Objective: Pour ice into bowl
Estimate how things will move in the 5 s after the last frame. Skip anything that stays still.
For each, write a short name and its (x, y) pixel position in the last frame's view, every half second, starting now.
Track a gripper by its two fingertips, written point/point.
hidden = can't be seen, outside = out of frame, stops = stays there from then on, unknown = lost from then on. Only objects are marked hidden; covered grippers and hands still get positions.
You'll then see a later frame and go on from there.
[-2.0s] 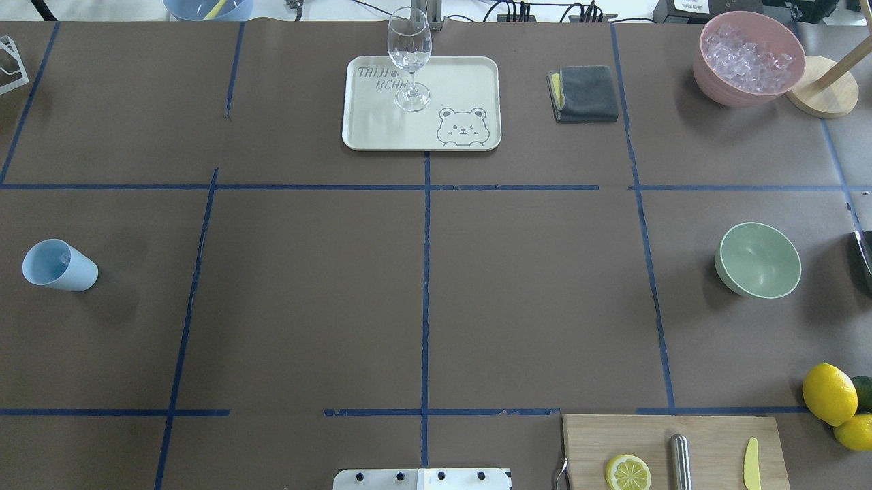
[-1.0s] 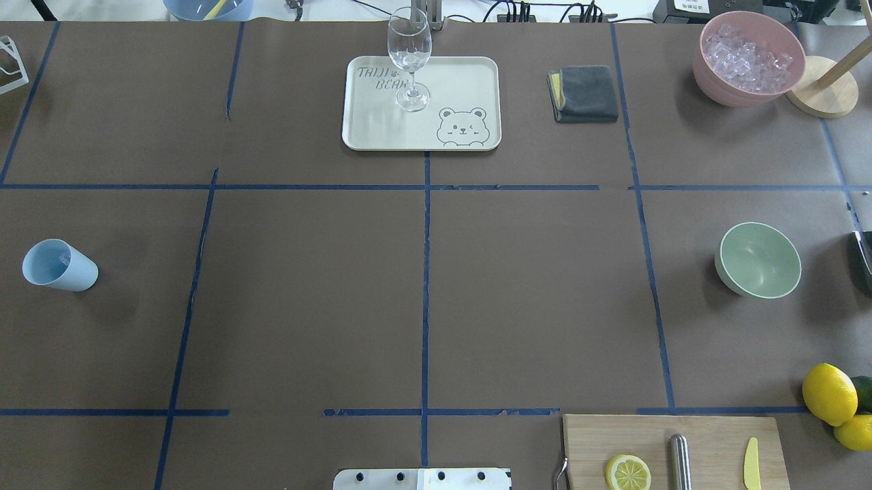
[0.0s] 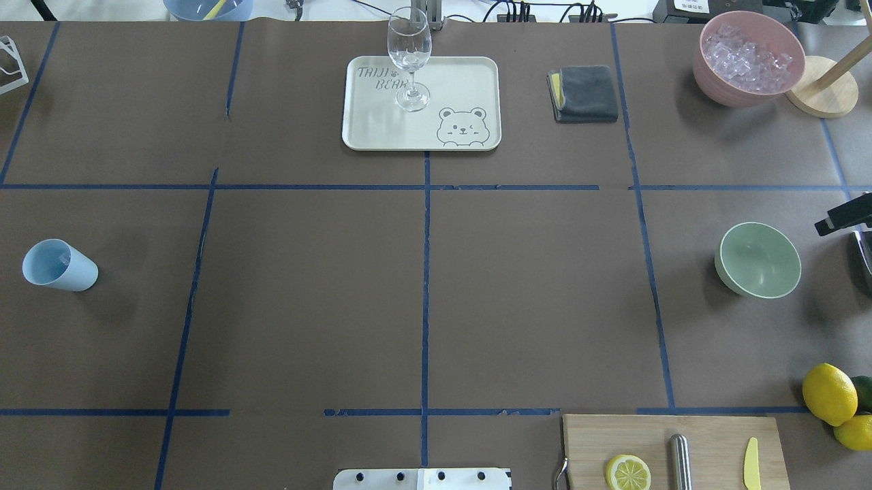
green bowl: (758, 261) (758, 261) (758, 261) (676, 249) (591, 236) (505, 226) (394, 253) (347, 264) stops
robot's left gripper: outside outside outside outside outside outside outside outside outside outside/(17, 270) outside
robot's right gripper: (795, 233)/(841, 228) (777, 250)/(821, 247) (772, 260)/(799, 258) (776, 255)/(778, 255) (686, 223)/(688, 224) (531, 244)/(533, 245) (414, 279)/(416, 280) (380, 279)/(383, 281) (370, 261)/(391, 271) (426, 214)/(475, 245) (445, 217)/(494, 246)

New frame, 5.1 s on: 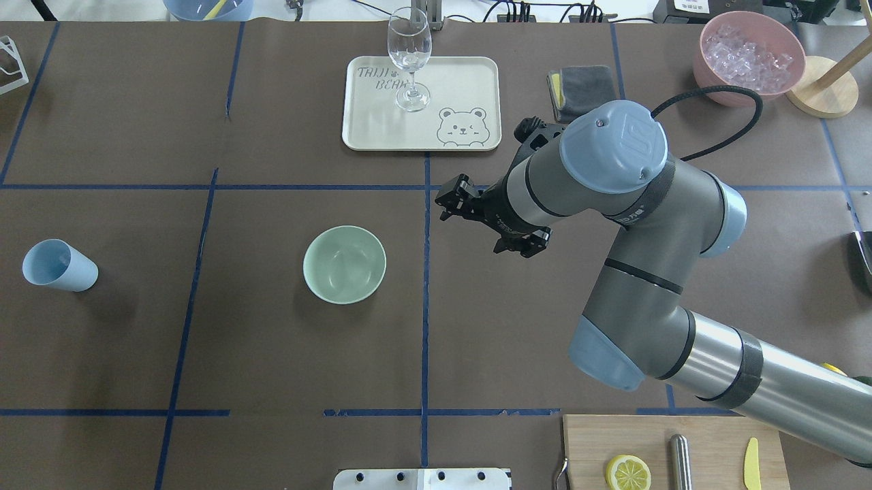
light blue cup: (60, 265) (60, 265) (60, 265) (60, 265) (60, 265) (60, 265) (60, 265) (59, 264) (58, 260) (57, 254) (87, 235)
robot's left gripper: outside outside outside/(22, 292) (28, 285)/(72, 290) (36, 274)/(84, 281) (28, 271)/(79, 279) (27, 269)/(78, 276) (29, 262)/(81, 268) (43, 251)/(95, 256) (47, 247)/(96, 252) (75, 231)/(113, 236)
robot's right gripper: (446, 217)/(494, 246) (449, 217)/(497, 246) (452, 210)/(501, 240) (455, 206)/(503, 236) (456, 206)/(504, 236) (459, 209)/(506, 238) (461, 214)/(509, 243) stops

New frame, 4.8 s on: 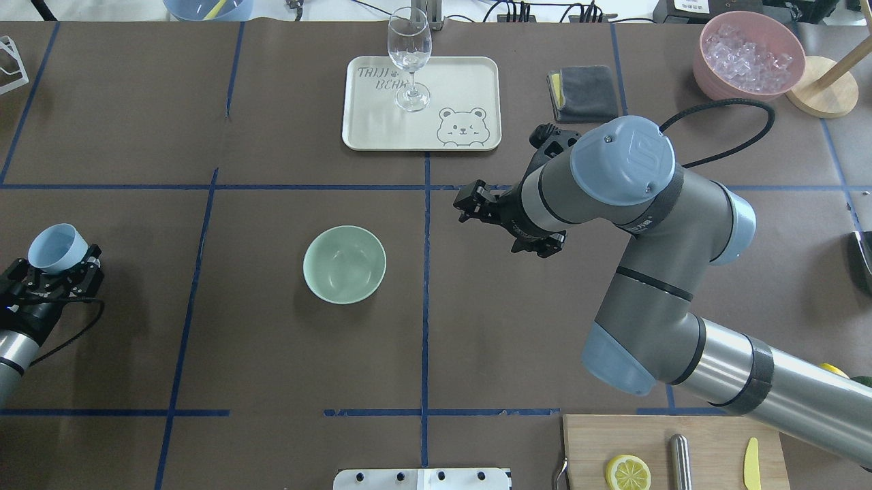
light blue cup: (60, 250) (123, 214) (204, 201) (270, 213) (284, 229) (293, 228) (293, 234) (290, 245) (250, 254) (226, 241) (159, 236)
clear ice cubes: hidden (155, 206) (208, 207) (272, 216) hidden (323, 244) (342, 263) (349, 271) stops
robot's left gripper: (60, 242)/(99, 246) (106, 202)/(145, 215) (203, 168)/(241, 193) (261, 196)/(282, 228) (286, 202)/(291, 235) (311, 203)/(293, 230) (317, 213)/(291, 236) (300, 219)/(288, 250) (234, 236)/(256, 267) (207, 239)/(249, 249) (149, 230)/(192, 234)
robot's right gripper: (464, 218)/(512, 246) (466, 208)/(514, 236) (472, 202)/(520, 229) (481, 206)/(529, 233) (490, 206)/(537, 233) (504, 210)/(552, 237) (512, 213)/(559, 239) (515, 209)/(562, 236) stops

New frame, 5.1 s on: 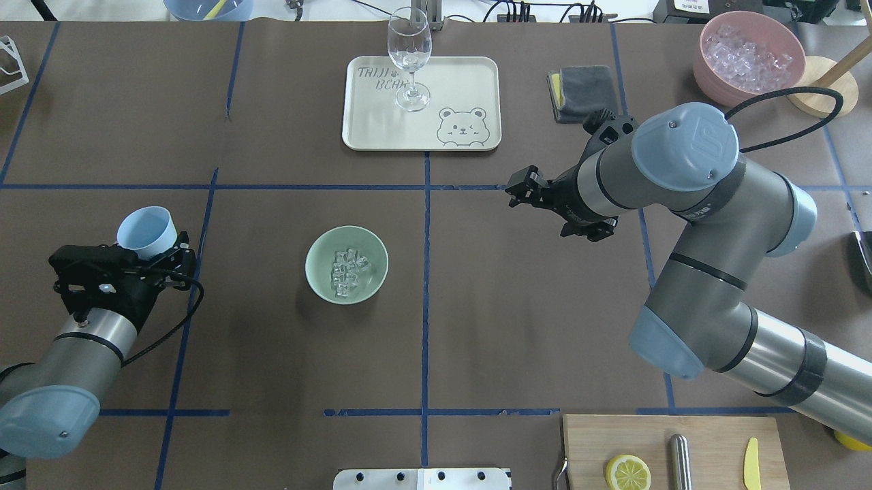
light blue cup: (149, 235) (89, 243) (46, 249) (53, 253) (56, 254) (56, 258) (55, 270) stops
robot's left gripper: (142, 231)/(185, 235) (72, 242)/(112, 247) (47, 241)/(87, 245) (52, 245)/(91, 249) (55, 247)/(94, 251) (54, 250)/(94, 253) (38, 267)/(89, 274) (27, 292)/(76, 308) outside/(32, 357) outside outside
robot's right gripper: (514, 203)/(561, 230) (514, 203)/(561, 230) (514, 203)/(561, 230) (512, 203)/(559, 230) (517, 199)/(564, 227) (517, 197)/(564, 225) (513, 198)/(561, 226) (509, 200)/(556, 228) (492, 206)/(539, 233) (450, 248)/(501, 271) (388, 265)/(439, 286)

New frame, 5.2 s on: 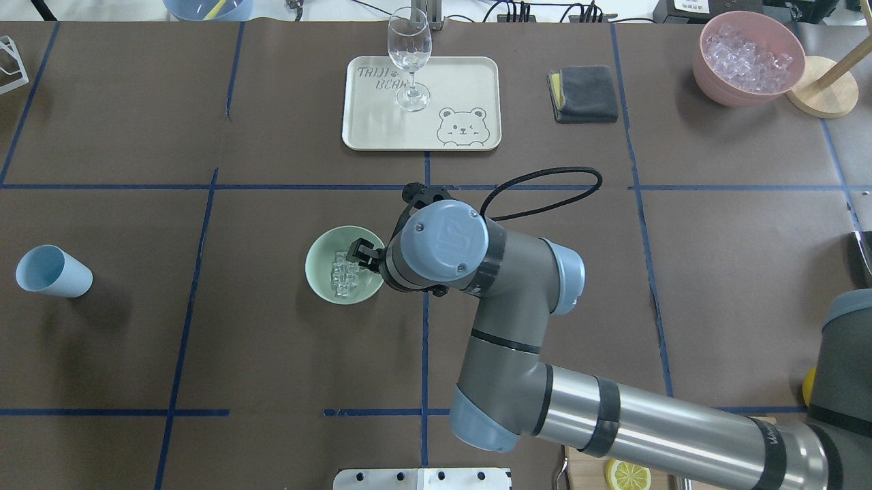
green bowl: (347, 264) (347, 264) (378, 252) (446, 232) (613, 224) (718, 245) (734, 249) (735, 252) stops
clear ice cubes: (349, 271) (349, 271) (376, 260) (436, 242) (598, 236) (702, 256) (718, 261) stops
robot's right gripper: (367, 265)/(417, 285) (362, 271)/(398, 283) (387, 273)/(389, 274) (480, 248)/(482, 249) (638, 234)/(641, 234) (748, 247)/(750, 248) (762, 253)/(764, 253) (758, 257)/(760, 257) (750, 252)/(774, 253) (805, 201)/(845, 211) outside

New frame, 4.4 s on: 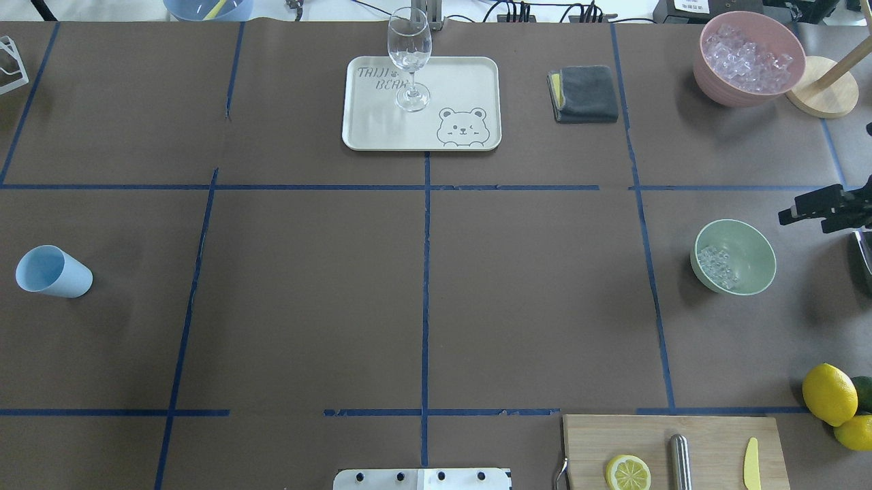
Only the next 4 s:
robot's right gripper: (785, 217)/(824, 225) outside outside outside outside outside outside outside outside

